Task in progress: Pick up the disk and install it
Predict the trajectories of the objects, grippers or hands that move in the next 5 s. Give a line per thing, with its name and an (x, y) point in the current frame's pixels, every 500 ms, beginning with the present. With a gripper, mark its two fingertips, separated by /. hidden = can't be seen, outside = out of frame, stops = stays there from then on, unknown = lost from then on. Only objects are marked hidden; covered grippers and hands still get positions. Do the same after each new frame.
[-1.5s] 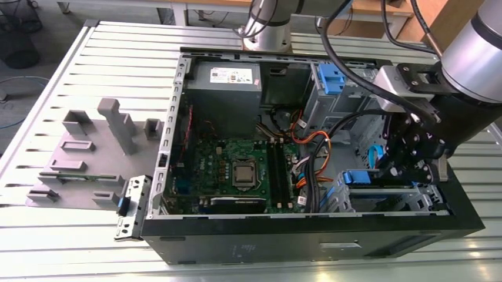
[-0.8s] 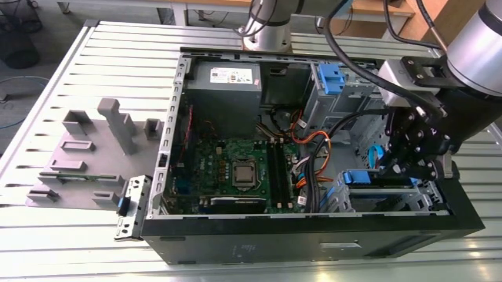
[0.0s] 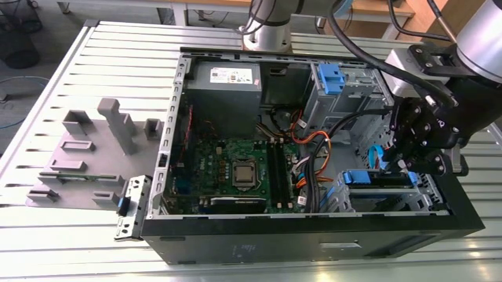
gripper: (388, 160)/(392, 169) (390, 160)/(393, 169) (395, 160)/(398, 169) (397, 160)/(401, 169) (398, 160)/(401, 169) (398, 160)/(402, 168) (397, 158)/(401, 166) (396, 155)/(399, 164) (394, 152)/(397, 160) stops

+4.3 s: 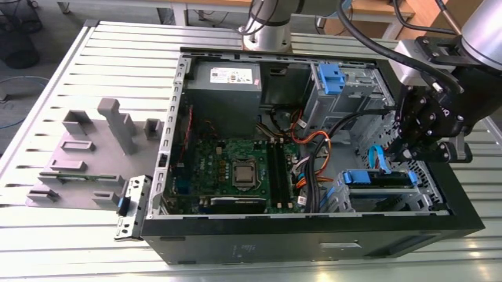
gripper: (393, 151)/(397, 159) (393, 151)/(397, 159) (393, 150)/(397, 160) (392, 146)/(399, 164) (394, 146)/(402, 164) (402, 146)/(410, 165) (404, 148)/(413, 166) stops

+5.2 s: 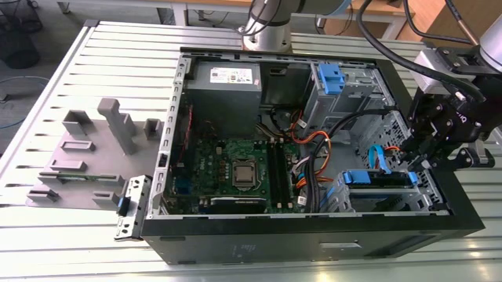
gripper: (406, 150)/(414, 169) (407, 154)/(412, 165) (409, 158)/(410, 162) (409, 158)/(410, 162) (406, 158)/(408, 162) (402, 158)/(403, 162) (402, 160)/(404, 163) (402, 162)/(403, 165) (402, 165)/(404, 168) stops

